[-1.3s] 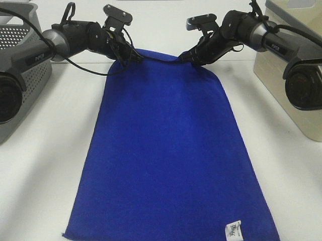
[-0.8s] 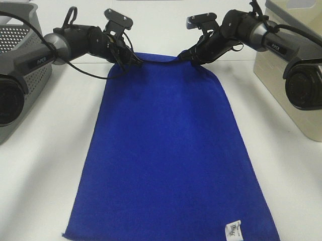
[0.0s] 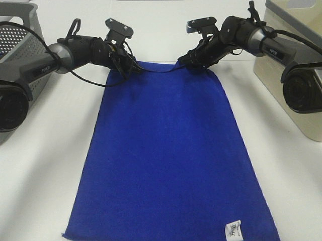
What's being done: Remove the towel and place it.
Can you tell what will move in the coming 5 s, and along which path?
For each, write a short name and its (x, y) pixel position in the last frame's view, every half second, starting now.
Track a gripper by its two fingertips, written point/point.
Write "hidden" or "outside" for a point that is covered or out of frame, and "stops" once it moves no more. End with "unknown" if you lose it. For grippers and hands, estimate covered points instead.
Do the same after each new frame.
left gripper: (141, 71)/(142, 69) (138, 66)/(136, 57) (125, 63)/(121, 54) (122, 51)/(124, 47) outside outside outside outside outside outside outside
right gripper: (180, 63)/(178, 61) (193, 63)/(187, 57) (200, 61)/(191, 54) (199, 45)/(193, 36) outside outside outside outside outside outside outside

